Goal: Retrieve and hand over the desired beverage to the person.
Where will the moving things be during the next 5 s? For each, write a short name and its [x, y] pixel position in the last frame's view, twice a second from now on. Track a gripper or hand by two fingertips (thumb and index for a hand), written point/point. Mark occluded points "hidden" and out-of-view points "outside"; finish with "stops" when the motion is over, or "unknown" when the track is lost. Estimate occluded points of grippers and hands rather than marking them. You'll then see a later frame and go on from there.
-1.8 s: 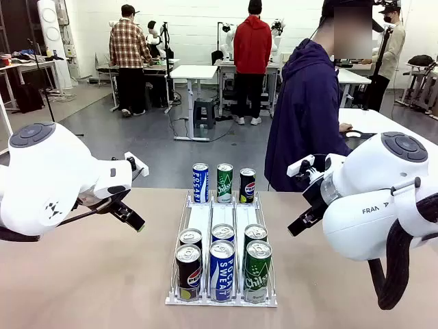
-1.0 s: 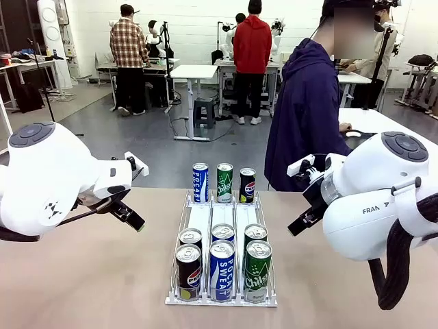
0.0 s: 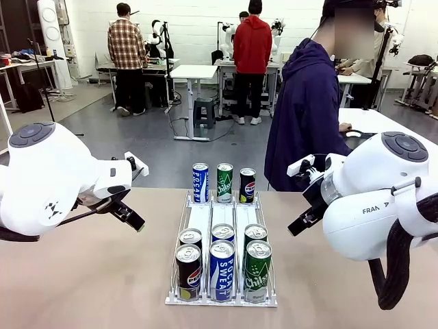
black serving tray: [378, 147] [378, 147] [378, 147] [378, 147] [375, 144] [371, 140] [365, 136] [350, 135] [326, 135] [277, 130] [242, 128]
hand on the left: [395, 159]/[393, 164] [395, 159]/[393, 164] [396, 159]/[392, 164] [396, 160]/[392, 164] [392, 156]/[387, 161] [384, 151]/[379, 155] [371, 145]/[367, 150] [334, 138]/[331, 145] [291, 132]/[287, 139] [238, 123]/[235, 130] [203, 119]/[198, 125]
hand on the right: [351, 127]/[346, 131] [351, 127]/[346, 131] [351, 127]/[346, 131] [352, 127]/[347, 131] [352, 125]/[350, 130] [352, 120]/[354, 126] [355, 117]/[360, 124] [361, 120]/[365, 128] [350, 124]/[352, 133] [314, 123]/[314, 132] [290, 125]/[288, 135]
robot's left gripper: [141, 228]/[119, 213] [130, 194]/[108, 180] [108, 144]/[87, 129] [109, 145]/[87, 130] [63, 131]/[48, 127] outside outside stops
robot's right gripper: [315, 217]/[292, 232] [335, 184]/[310, 201] [380, 144]/[351, 167] [381, 146]/[352, 168] [414, 146]/[394, 161] outside outside stops

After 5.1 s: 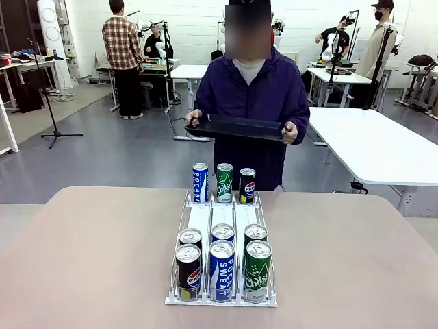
black serving tray: [237, 128] [232, 134] [227, 139] [221, 141] [215, 143] [219, 141] [225, 138] stops
hand on the left: [198, 119]/[193, 125] [185, 121]/[182, 130] [172, 123]/[172, 134] [165, 127]/[166, 138] [158, 131]/[161, 142] [163, 129]/[164, 140] [172, 128]/[172, 138] [176, 127]/[176, 137] stops
hand on the right: [287, 126]/[285, 136] [286, 129]/[283, 139] [285, 132]/[281, 142] [279, 133]/[276, 143] [272, 133]/[270, 145] [274, 130]/[273, 142] [277, 129]/[276, 139] [270, 128]/[268, 136] [257, 127]/[253, 133] [233, 143]/[229, 152] [227, 160]/[228, 172]

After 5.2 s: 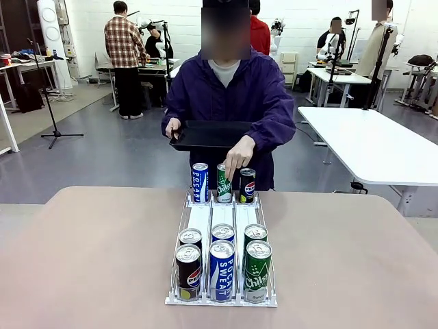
green Chilsung Cider can: [224, 183] [227, 154] [230, 133] [230, 131] [225, 158] [224, 178] [223, 181] stops
hand on the left: [176, 128]/[174, 137] [175, 128]/[174, 138] [175, 128]/[174, 138] [175, 128]/[174, 138] [175, 128]/[174, 138] [174, 128]/[174, 138] [173, 129]/[173, 139] [172, 129]/[171, 139] [170, 128]/[168, 138] [168, 127]/[165, 138] [169, 125]/[165, 136]
hand on the right: [225, 167]/[228, 180] [228, 133]/[232, 149] [230, 110]/[235, 125] [229, 108]/[234, 122] [225, 137]/[229, 151] [228, 155]/[232, 169] [253, 139]/[258, 156] [272, 127]/[278, 145] [271, 125]/[277, 143] [270, 124]/[276, 140] [271, 122]/[276, 138]
robot's right gripper: outside outside outside outside outside outside outside outside [354, 169]/[323, 168] [322, 188]/[283, 185] [321, 189]/[282, 185]

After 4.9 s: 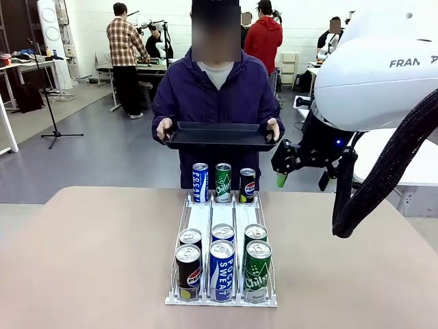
hand on the left: [167, 126]/[163, 137] [174, 122]/[170, 133] [179, 122]/[174, 132] [175, 124]/[171, 134] stops
robot's right gripper: [321, 189]/[282, 185] [321, 189]/[282, 185] [307, 206]/[267, 206] [286, 223]/[246, 223] [282, 229]/[242, 229] [283, 228]/[242, 228] [283, 237]/[242, 239] [287, 248]/[245, 250] [287, 253]/[246, 255] [285, 256]/[244, 257] [280, 257]/[247, 258]

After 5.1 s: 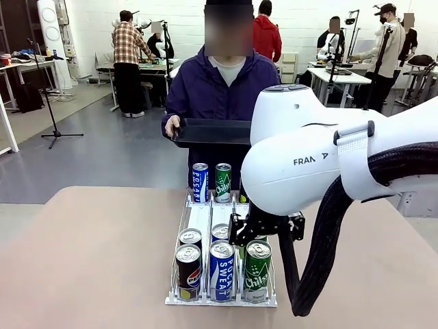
black serving tray: [224, 134] [224, 134] [224, 133] [224, 132] [223, 131] [224, 131] [223, 141] [220, 160] [220, 170] stops
green Chilsung Cider can: [257, 271] [259, 271] [260, 270] [267, 257] [287, 208] [279, 157] [267, 149] [266, 149] [266, 149] [266, 149] [265, 146]
green Chilsung Cider can: [255, 253] [255, 253] [255, 253] [255, 258] [257, 271] stops
hand on the left: [177, 125]/[172, 135] [177, 125]/[172, 134] [177, 124]/[172, 134] [177, 124]/[172, 133] [177, 122]/[171, 132] [179, 117]/[172, 131] [172, 123]/[167, 141] [163, 140]/[157, 161] [160, 150]/[153, 172] [160, 151]/[154, 173] [159, 154]/[155, 173]
hand on the right: outside outside outside outside [272, 120]/[275, 135] [274, 119]/[279, 134] [280, 124]/[283, 144] [284, 139]/[285, 164] [283, 148]/[286, 174] [283, 149]/[287, 175] [281, 151]/[290, 176]
robot's right gripper: [274, 258]/[253, 259] [264, 256]/[260, 256] [273, 254]/[250, 257] [282, 248]/[255, 250] [315, 183]/[281, 183] [297, 133]/[265, 132] [286, 129]/[256, 127] stops

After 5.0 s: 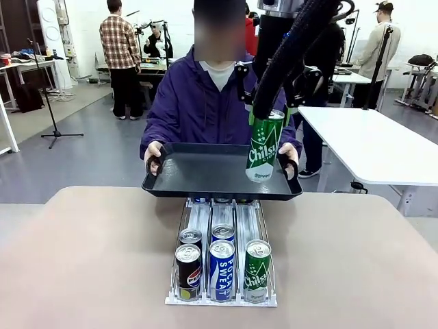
black serving tray: [222, 171] [223, 171] [223, 171] [224, 170] [224, 169] [224, 169] [224, 169] [224, 169] [225, 163] [227, 152] [229, 141]
green Chilsung Cider can: [265, 146] [264, 137] [264, 135] [263, 140] [260, 145] [257, 148] [257, 151] [257, 154] [256, 149] [255, 139] [254, 129]
hand on the left: [159, 154]/[155, 173] [160, 153]/[156, 171] [161, 153]/[157, 170] [162, 152]/[158, 170] [163, 152]/[158, 169] [163, 152]/[158, 168] [163, 153]/[159, 168] [163, 153]/[159, 169] [167, 148]/[163, 162] [173, 139]/[168, 152] [178, 130]/[174, 142]
hand on the right: [281, 151]/[290, 176] [282, 151]/[291, 177] [284, 151]/[292, 177] [284, 151]/[293, 176] [285, 150]/[293, 175] [285, 150]/[293, 175] [284, 151]/[293, 175] [284, 151]/[292, 175] [283, 146]/[292, 169] [281, 137]/[291, 158] [279, 128]/[290, 147]
robot's right gripper: [283, 127]/[255, 125] [280, 118]/[257, 116] [279, 118]/[257, 117] [279, 121]/[256, 120] [274, 132]/[253, 131] [270, 136]/[250, 135] [271, 139]/[250, 138] [275, 136]/[245, 136] [277, 132]/[243, 131] [309, 92]/[271, 89] [348, 119]/[310, 114]

